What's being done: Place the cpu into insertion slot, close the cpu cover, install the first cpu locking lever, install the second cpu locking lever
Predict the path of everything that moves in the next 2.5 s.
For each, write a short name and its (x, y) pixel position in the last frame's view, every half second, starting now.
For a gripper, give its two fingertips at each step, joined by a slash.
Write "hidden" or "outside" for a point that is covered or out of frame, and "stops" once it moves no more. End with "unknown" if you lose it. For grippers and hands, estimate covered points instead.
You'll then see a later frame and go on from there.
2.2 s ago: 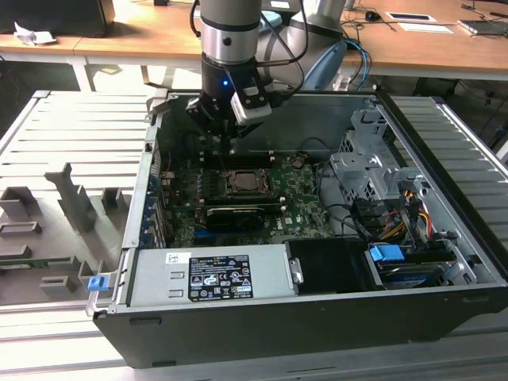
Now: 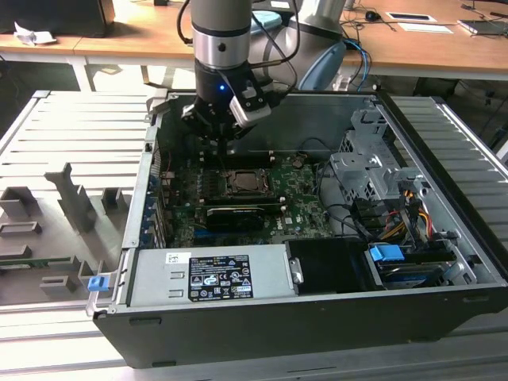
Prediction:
gripper: (222, 157)/(221, 157) (219, 158)/(219, 158) (217, 158)/(217, 158) (215, 158)/(215, 158) (212, 158)/(211, 158) (208, 158)/(208, 158)

